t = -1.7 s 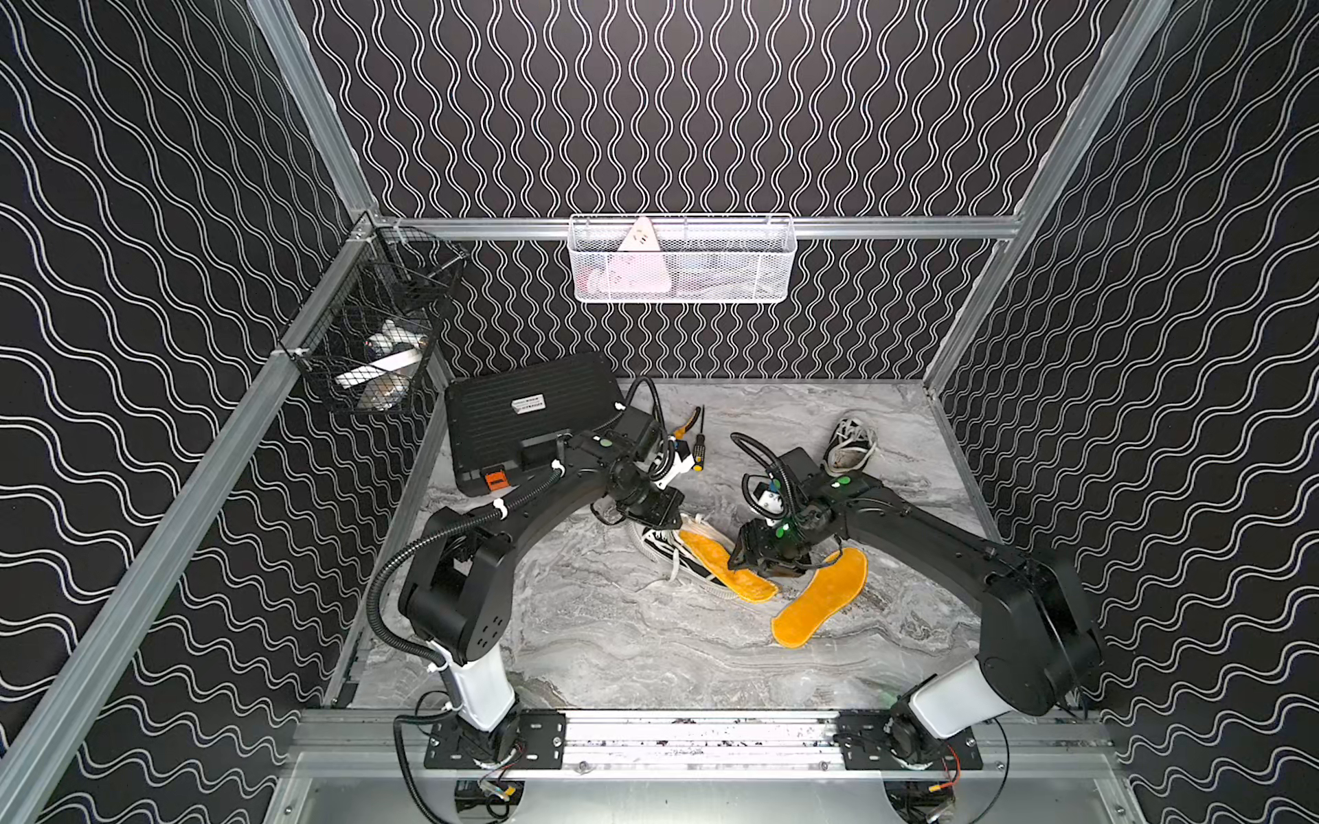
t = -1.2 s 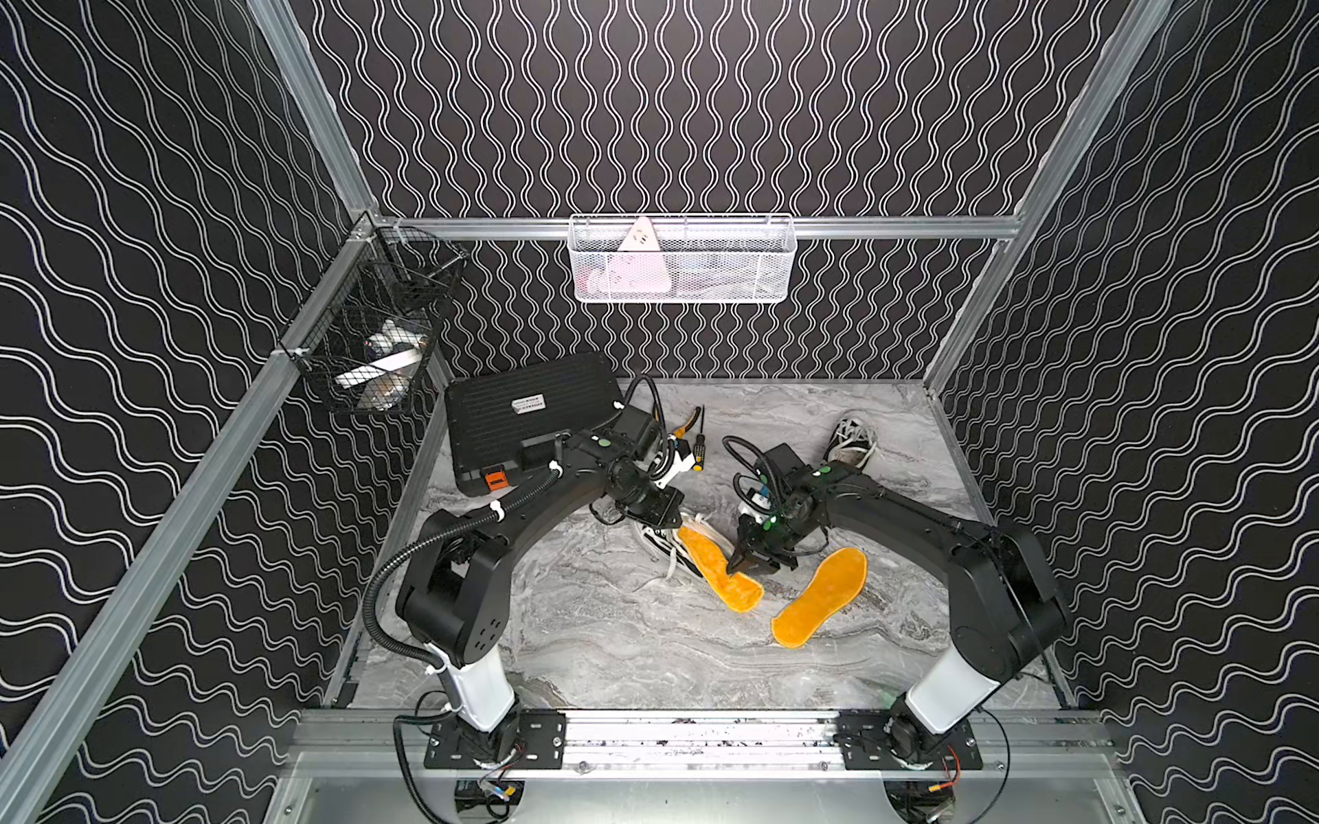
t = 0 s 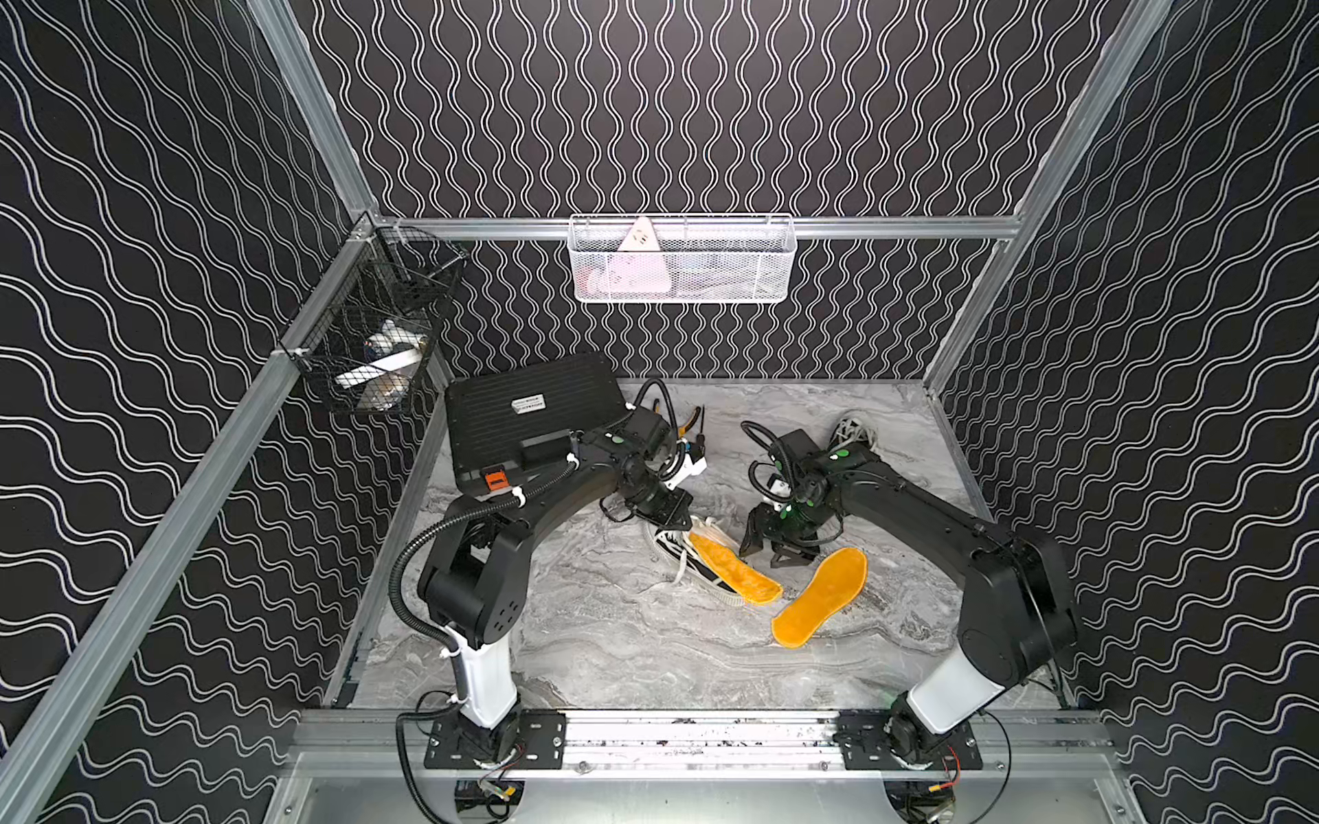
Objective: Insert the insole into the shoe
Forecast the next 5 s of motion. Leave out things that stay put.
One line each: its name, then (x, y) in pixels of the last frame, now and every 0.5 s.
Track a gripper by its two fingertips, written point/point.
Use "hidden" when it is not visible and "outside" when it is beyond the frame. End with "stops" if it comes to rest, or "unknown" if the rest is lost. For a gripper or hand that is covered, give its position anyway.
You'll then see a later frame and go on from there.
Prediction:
orange insole: (732, 566) (727, 558) (728, 553) (735, 553) (727, 545) (715, 543) (712, 542) (711, 542) (706, 540) stops
robot's right gripper: (741, 555)/(770, 565) (727, 570)/(732, 574) (745, 557)/(747, 558) (752, 546)/(755, 546) (736, 535)/(739, 534) (709, 535)/(712, 536) (710, 513)/(731, 523) (738, 542)/(743, 544) (727, 539)/(731, 541) (728, 542)/(730, 542) (719, 528)/(722, 529)

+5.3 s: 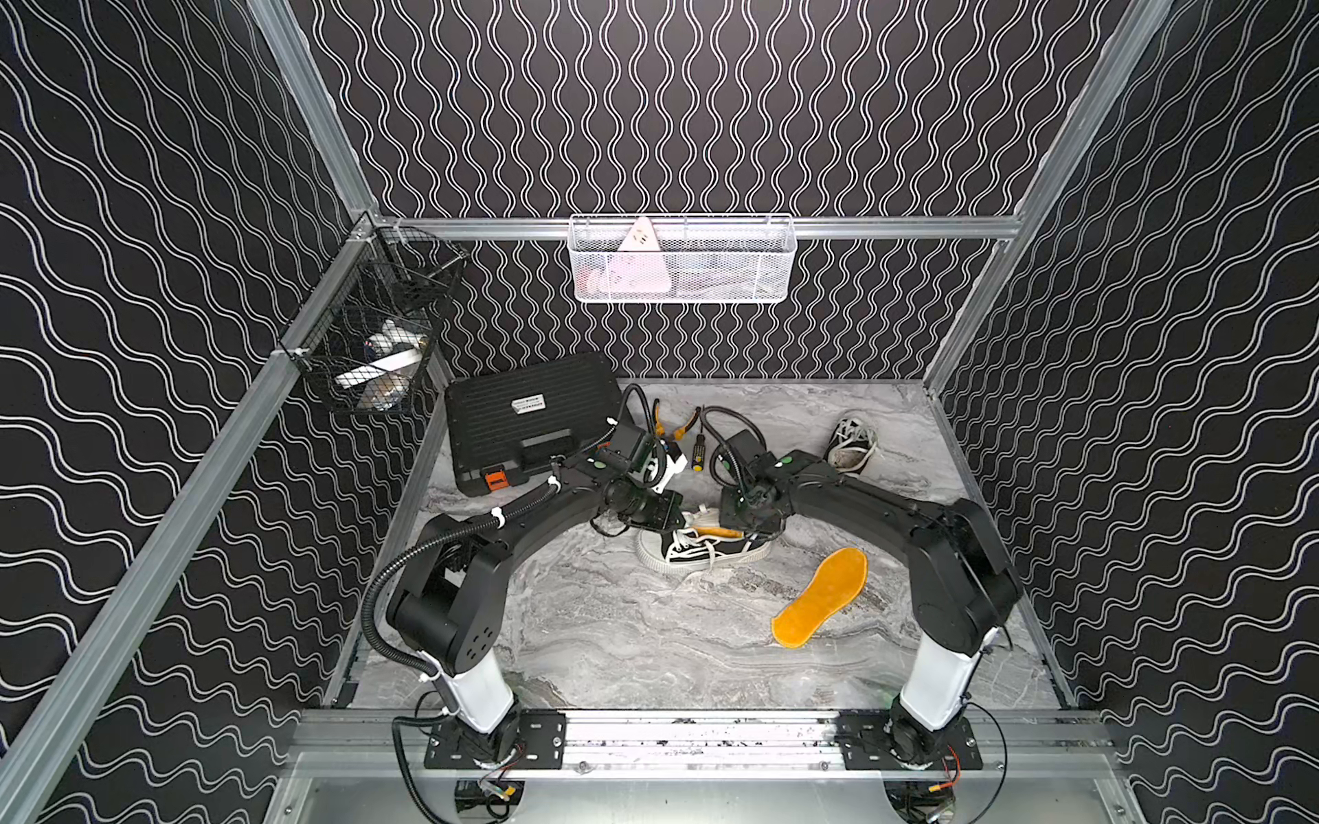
black sneaker with white laces: (709, 542) (707, 540) (702, 537) (699, 531) (695, 527) (696, 528) (693, 539) (695, 545) (707, 544) (740, 530) (749, 493)
orange insole: (709, 534) (707, 531) (706, 527) (704, 522) (700, 519) (698, 522) (693, 535) (695, 538) (707, 539) (742, 530) (751, 491)
robot's left gripper: (682, 524)/(683, 524) (678, 523)/(679, 523) (676, 516)/(677, 516) (675, 514)/(676, 514) (673, 514)/(674, 514) (672, 510)/(673, 510) (674, 514)/(675, 514) (676, 515)/(677, 515) (674, 503)/(688, 507) (668, 485)/(704, 486) (638, 513)/(674, 512)
robot's right gripper: (724, 520)/(746, 524) (727, 512)/(763, 513) (747, 507)/(782, 508) (752, 526)/(777, 523) (744, 515)/(766, 512) (740, 519)/(753, 518) (718, 532)/(750, 540) (696, 531)/(721, 528) (722, 533)/(723, 533) (771, 530)/(771, 530) (779, 489)/(780, 490)

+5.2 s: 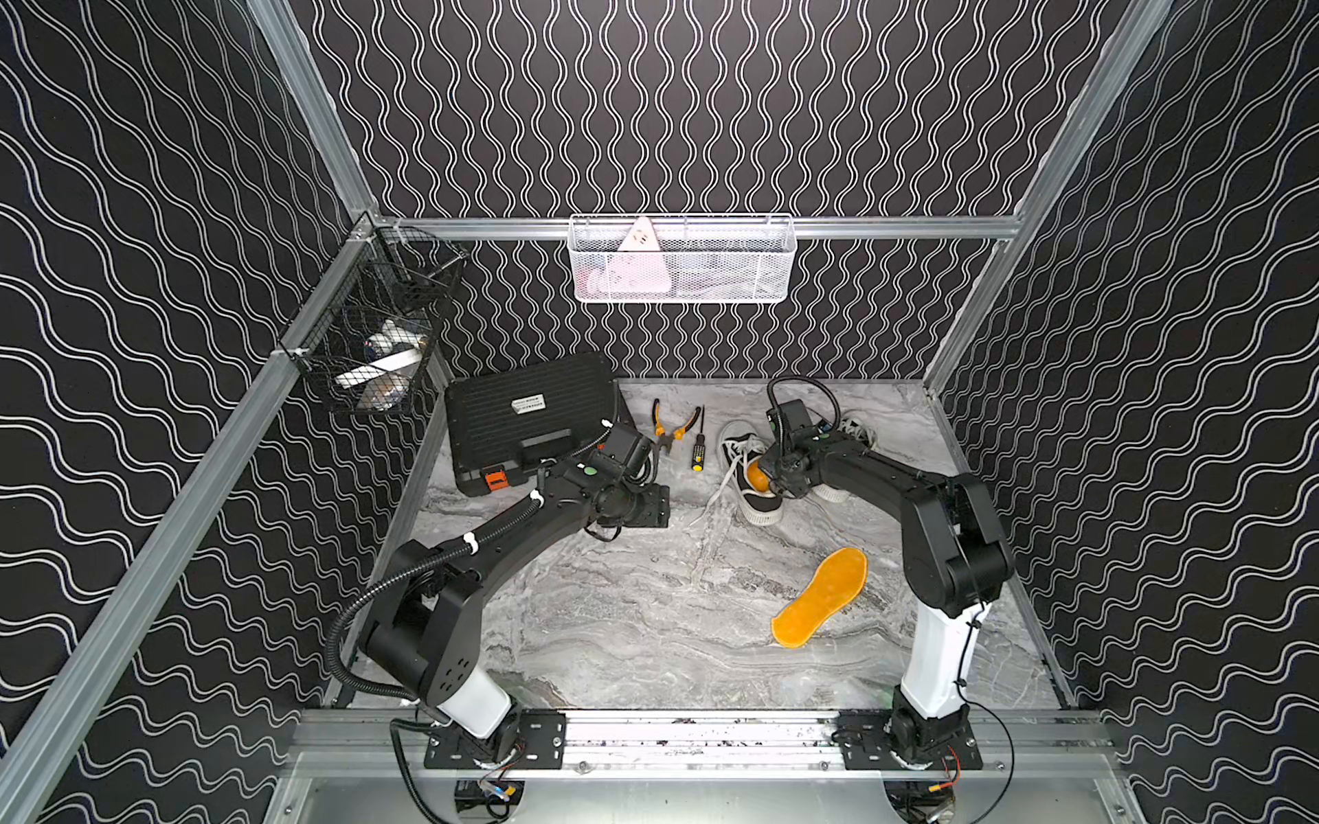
black sneaker with white laces: (752, 478) (746, 455) (746, 459) (746, 459) (746, 459) (745, 457) (743, 455) stops
black sneaker with white laces: (843, 457) (843, 457) (843, 457) (843, 457) (843, 457) (804, 487) (766, 516) (728, 546) (721, 563) (708, 565) (695, 560)
orange insole: (754, 476) (748, 455) (748, 457) (748, 457) (748, 457) (746, 456) (744, 455) stops
robot's left gripper: (632, 513)/(668, 513) (626, 511)/(663, 510) (626, 512)/(662, 511) (625, 508)/(661, 507) (629, 505)/(665, 505) (629, 504)/(665, 505) (635, 491)/(671, 491) (626, 518)/(664, 520) (631, 518)/(671, 519) (632, 541)/(672, 543) (649, 553)/(688, 558)
robot's right gripper: (778, 473)/(779, 474) (773, 455)/(774, 457) (763, 448)/(775, 468) (841, 448)/(866, 471) (851, 456)/(877, 473) (877, 456)/(878, 457) (821, 507)/(822, 507) (735, 563)/(736, 563) (739, 557)/(740, 558) (715, 563)/(718, 564) (707, 554)/(723, 559)

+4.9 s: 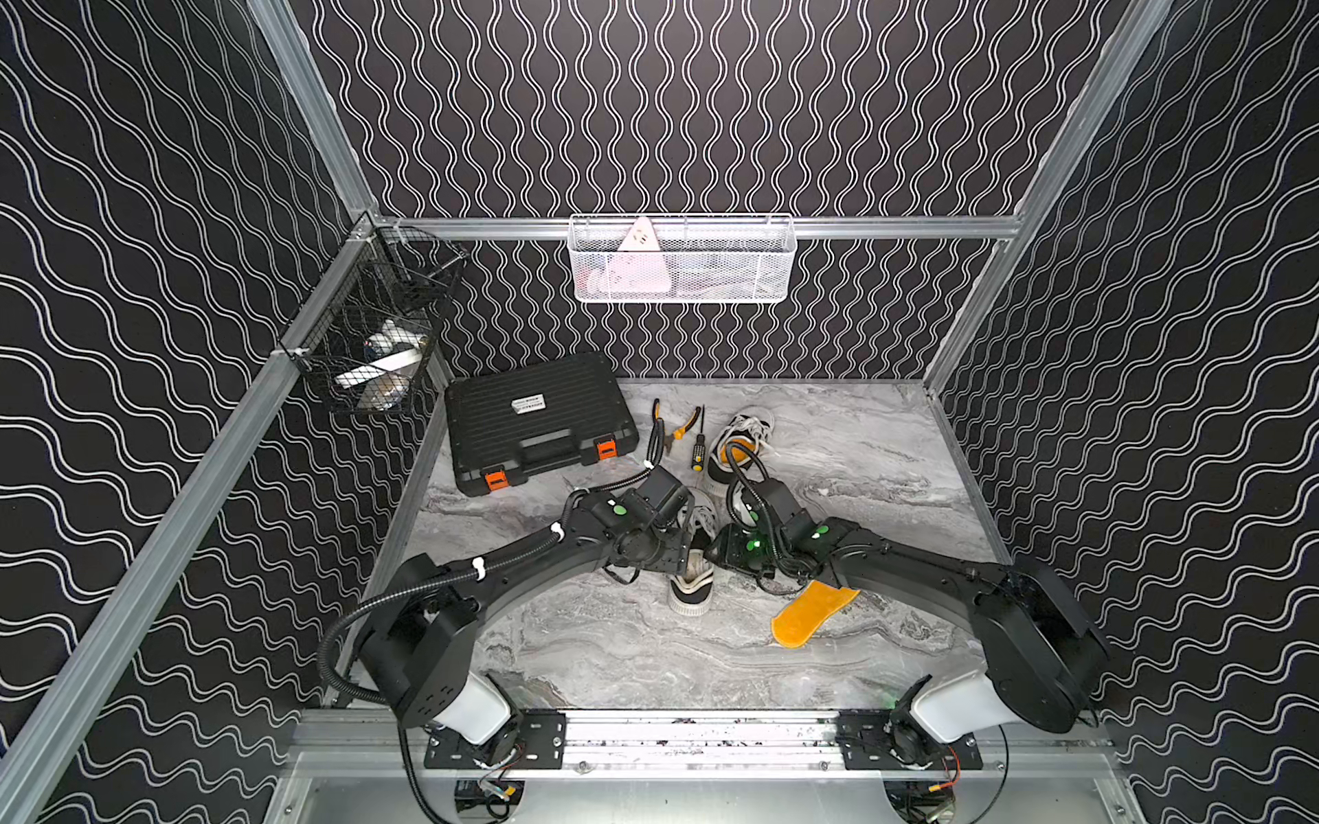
robot's left gripper: (644, 554)/(684, 559) (656, 548)/(677, 550) (639, 566)/(659, 567) (686, 538)/(699, 544) (688, 544)/(705, 558) (678, 547)/(696, 564) (677, 553)/(689, 565) (692, 539)/(695, 542) (688, 527)/(690, 528) (665, 526)/(667, 527) (660, 532)/(662, 531)
robot's right gripper: (705, 555)/(720, 560) (715, 546)/(721, 548) (709, 553)/(717, 555) (741, 525)/(758, 531) (761, 519)/(779, 528) (760, 520)/(779, 530) (762, 524)/(782, 534) (742, 536)/(767, 546) (712, 562)/(741, 573) (704, 523)/(730, 532) (715, 547)/(749, 552)

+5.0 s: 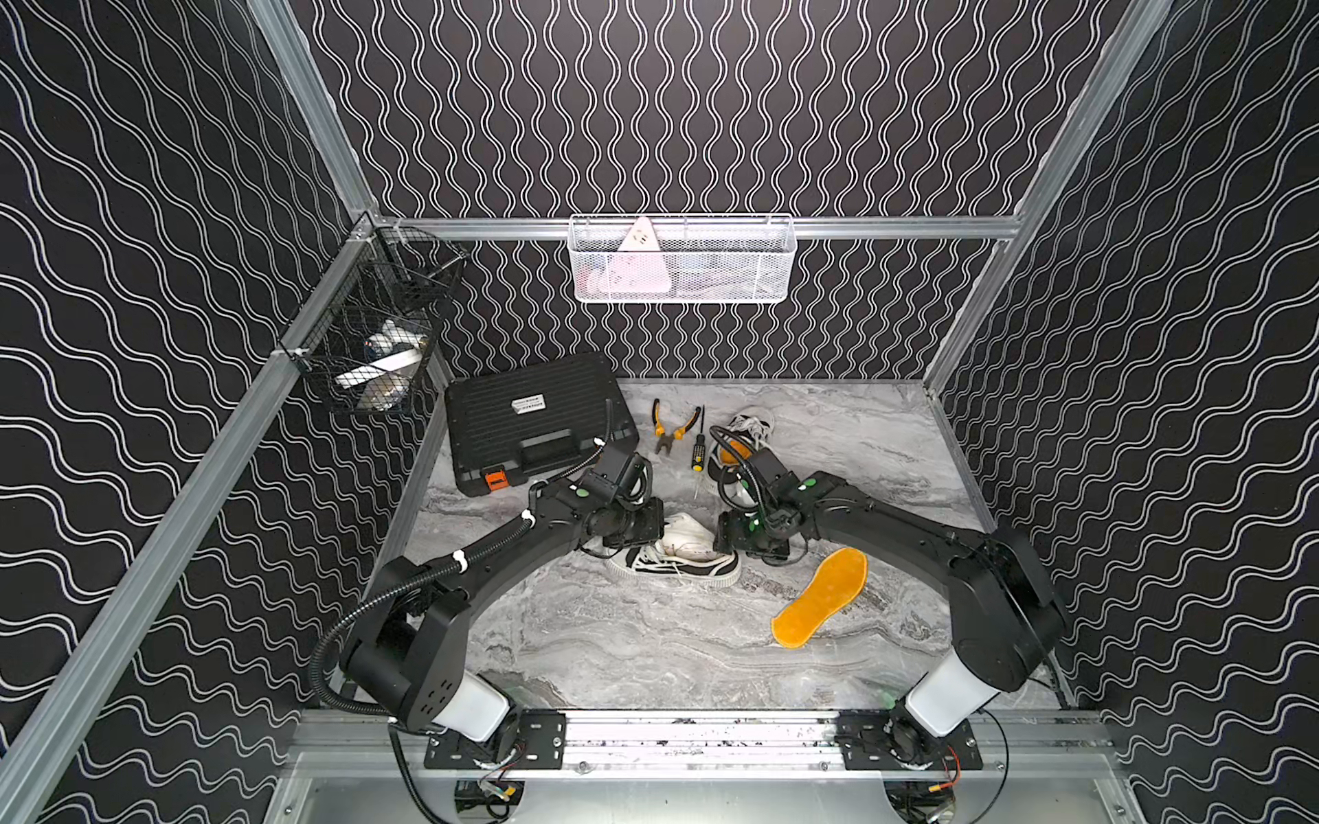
orange insole: (820, 595) (820, 595) (820, 595) (820, 595) (820, 595) (820, 595) (784, 565) (738, 549) (716, 548) (703, 541) (709, 535)
robot's left gripper: (660, 532)/(662, 531) (652, 526)/(654, 525) (635, 530)/(651, 527) (611, 519)/(641, 515) (605, 497)/(639, 494) (606, 490)/(640, 487) (636, 481)/(668, 481) (680, 489)/(705, 492) (687, 501)/(704, 504) (692, 509)/(693, 509) (702, 502)/(703, 502)
robot's right gripper: (715, 547)/(749, 552) (732, 535)/(742, 536) (720, 533)/(736, 535) (755, 516)/(778, 524) (843, 556)/(868, 573) (846, 580)/(863, 593) (827, 536)/(829, 538) (742, 514)/(743, 513) (711, 521)/(714, 519) (710, 519)/(731, 508) (704, 525)/(718, 519)

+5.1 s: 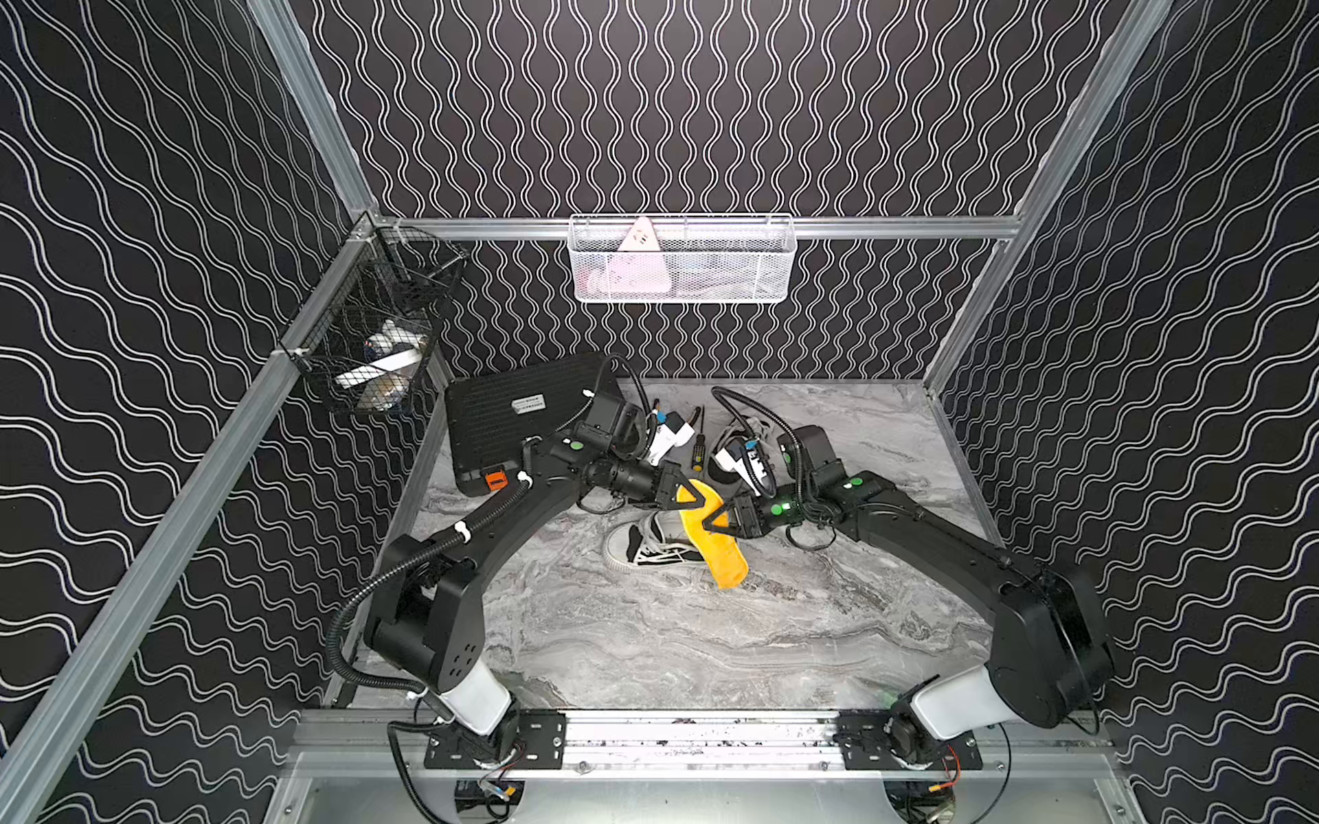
orange insole: (711, 534) (711, 538) (711, 542) (710, 545) (702, 539) (695, 534) (699, 541) (702, 549) (702, 556) (696, 559) (690, 562)
robot's left gripper: (702, 502)/(703, 502) (692, 499)/(693, 499) (698, 509)/(699, 509) (700, 510)/(701, 510) (690, 504)/(691, 504) (683, 499)/(684, 499) (687, 507)/(688, 508) (693, 517)/(694, 517) (681, 515)/(682, 515) stops
robot's right gripper: (704, 524)/(710, 521) (698, 524)/(709, 519) (696, 528)/(716, 511) (702, 528)/(706, 523) (699, 528)/(709, 522) (695, 522)/(702, 517) (691, 519)/(715, 504) (687, 542)/(701, 529) (681, 541)/(688, 535) (666, 551)/(688, 531) (657, 559)/(683, 536)

